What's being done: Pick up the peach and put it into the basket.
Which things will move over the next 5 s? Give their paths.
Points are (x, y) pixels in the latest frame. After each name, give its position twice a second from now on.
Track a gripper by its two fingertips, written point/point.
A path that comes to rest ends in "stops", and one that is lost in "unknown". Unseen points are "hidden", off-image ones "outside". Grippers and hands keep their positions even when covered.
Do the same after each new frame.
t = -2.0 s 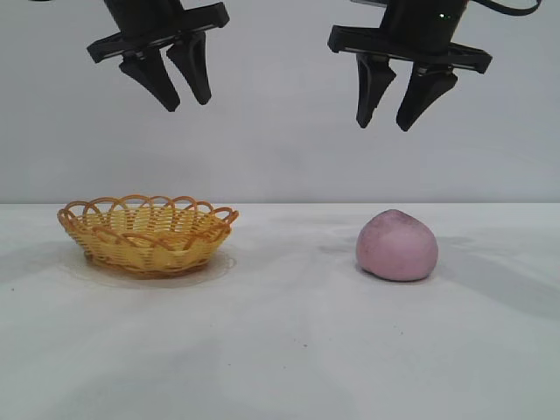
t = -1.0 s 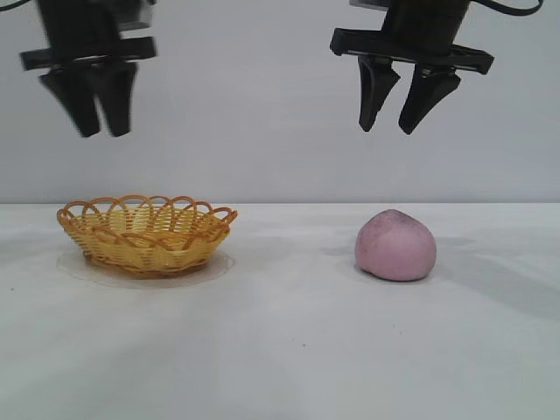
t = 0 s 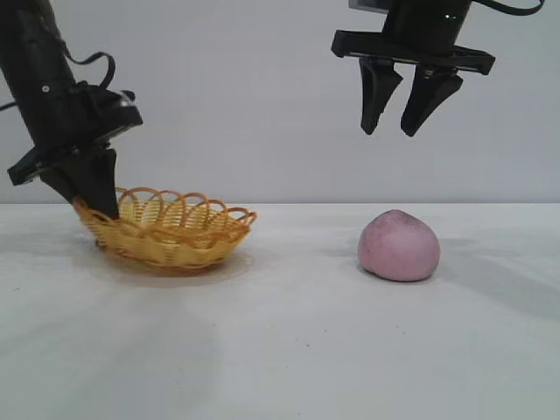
yellow wicker basket: (166, 228) (190, 200) (190, 256) (188, 263) stops
robot's left gripper: (110, 227)/(110, 227) (113, 217)/(113, 217) (105, 266)/(111, 261) (76, 271)/(113, 242) outside outside outside stops
robot's right gripper: (370, 133)/(399, 136) (372, 134)/(401, 136) (372, 134)/(401, 137) (372, 135)/(401, 138) (370, 134)/(399, 138) (369, 134)/(398, 137) (383, 169)/(413, 171) (384, 209)/(416, 212) (384, 211)/(416, 214) (380, 216)/(413, 221) (378, 220)/(412, 225)

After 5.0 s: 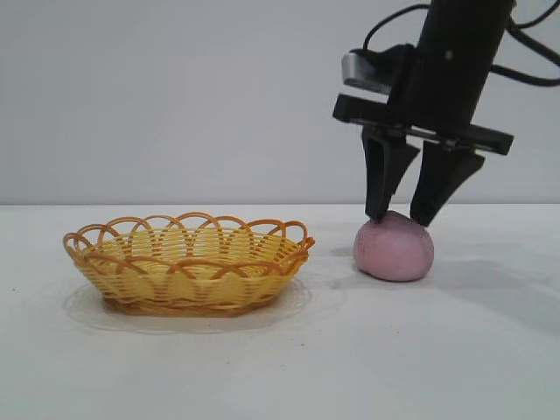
pink peach: (394, 247) (367, 203) (239, 193) (208, 229) (200, 246) stops
robot's right gripper: (378, 226)/(412, 231) (373, 171)/(373, 171) (238, 164)/(238, 164) (212, 228)/(218, 229) (194, 124)/(239, 142) (370, 94)/(408, 106) (492, 21)/(538, 32) outside stops

